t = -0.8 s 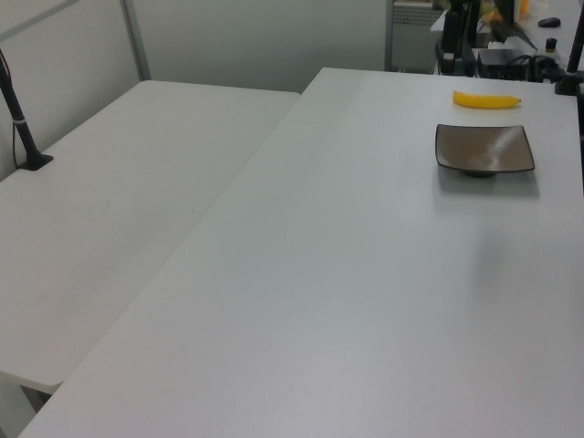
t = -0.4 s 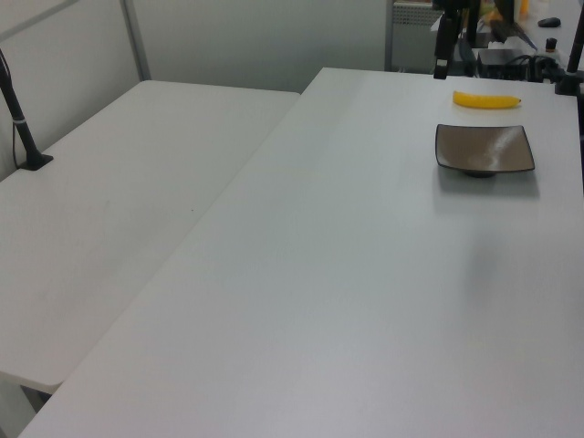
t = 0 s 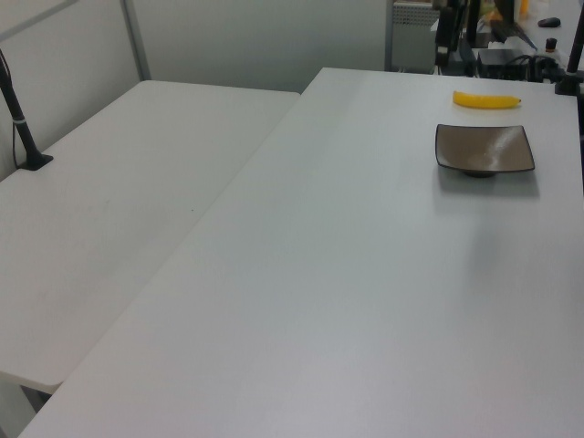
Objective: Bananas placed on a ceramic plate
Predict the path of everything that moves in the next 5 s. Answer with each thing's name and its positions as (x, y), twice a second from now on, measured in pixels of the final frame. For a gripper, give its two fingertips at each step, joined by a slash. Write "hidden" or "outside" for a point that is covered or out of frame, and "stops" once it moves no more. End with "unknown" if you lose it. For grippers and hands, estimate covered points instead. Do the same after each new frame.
yellow banana: (485, 101) (485, 101) (485, 101) (485, 101) (485, 101) (485, 101) (485, 101) (485, 101) (485, 102) (488, 87) (497, 65)
black robot gripper: (441, 65)/(464, 44) (441, 43)/(464, 28) (454, 33)/(475, 23) (481, 48)/(501, 40) (481, 67)/(502, 58) (472, 87)/(492, 77) (463, 99)/(481, 89) (461, 105)/(476, 95) (465, 107)/(474, 98) (469, 94)/(476, 85) (480, 75)/(483, 66)

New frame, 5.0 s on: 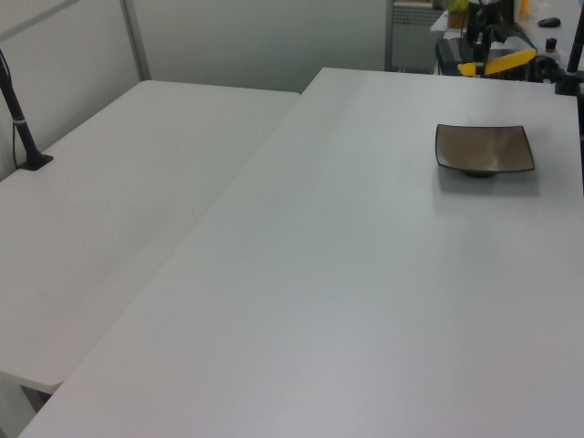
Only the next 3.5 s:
yellow banana: (497, 64) (514, 80) (512, 116) (504, 136) (501, 143) (497, 151) stops
black robot gripper: (480, 75)/(484, 66) (493, 97)/(495, 85) (487, 130)/(491, 118) (478, 149)/(483, 136) (475, 154)/(481, 142) (472, 157)/(485, 141) (467, 128)/(484, 109) (453, 87)/(474, 67)

